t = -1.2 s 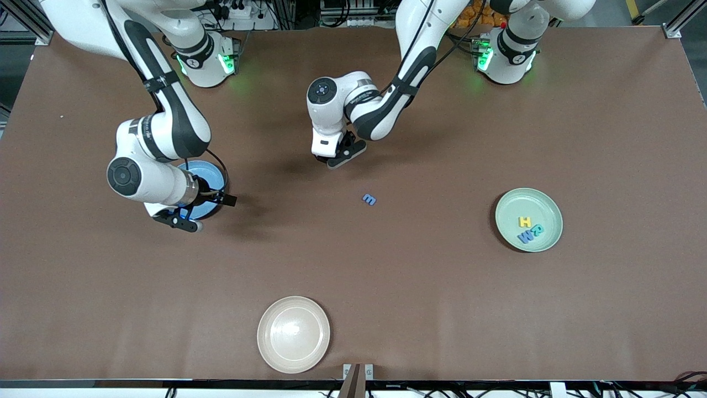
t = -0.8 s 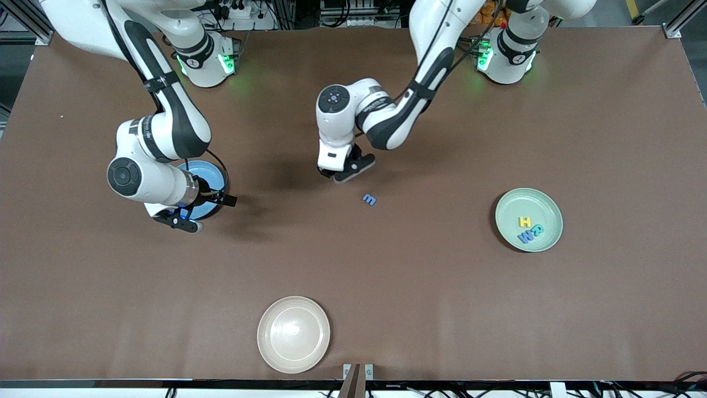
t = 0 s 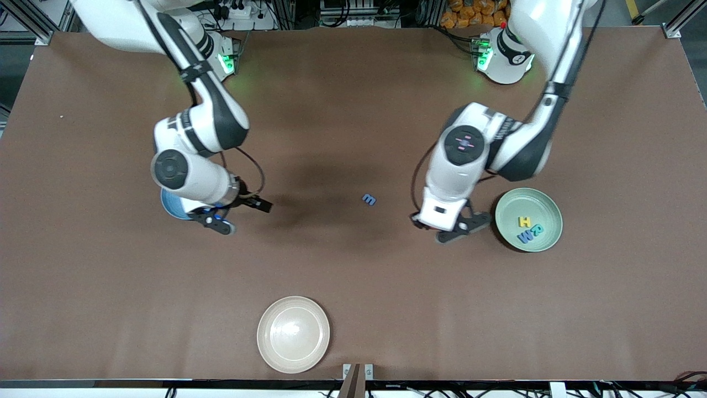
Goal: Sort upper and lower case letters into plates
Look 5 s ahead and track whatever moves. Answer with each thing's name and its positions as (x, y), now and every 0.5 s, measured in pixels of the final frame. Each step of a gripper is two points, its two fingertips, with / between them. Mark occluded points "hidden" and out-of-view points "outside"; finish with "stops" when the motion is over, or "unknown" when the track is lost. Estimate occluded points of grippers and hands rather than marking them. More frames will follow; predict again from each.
robot's left gripper: (424, 226)/(435, 221) (492, 225)/(504, 222) (533, 222)/(545, 219) (537, 225)/(563, 220) (571, 221)/(610, 212) (602, 206)/(643, 193) (621, 179)/(663, 166) (632, 170)/(677, 159) (627, 168)/(673, 160) (605, 164)/(652, 163) (599, 164)/(646, 163)
robot's right gripper: (238, 194)/(265, 206) (309, 190)/(334, 205) (331, 195)/(360, 198) (348, 190)/(376, 186) (351, 200)/(379, 193) (357, 197)/(384, 190) (356, 200)/(382, 192) (356, 201)/(382, 193) (358, 203)/(380, 195) (361, 203)/(379, 197) (364, 204)/(375, 200)

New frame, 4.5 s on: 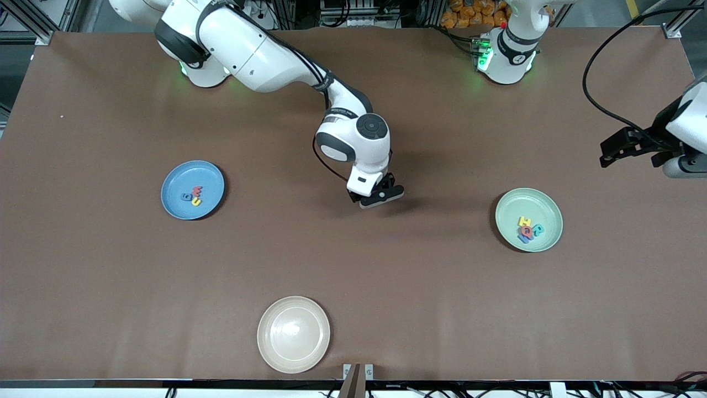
robot's right gripper: (361, 203)/(379, 197) (364, 204)/(375, 200) (365, 204)/(372, 202) (354, 218)/(362, 216) (297, 236)/(307, 235) (229, 242)/(238, 243) (175, 222)/(184, 222) (175, 202)/(183, 203) (179, 197)/(195, 199) (139, 204)/(169, 207) (84, 194)/(122, 195)

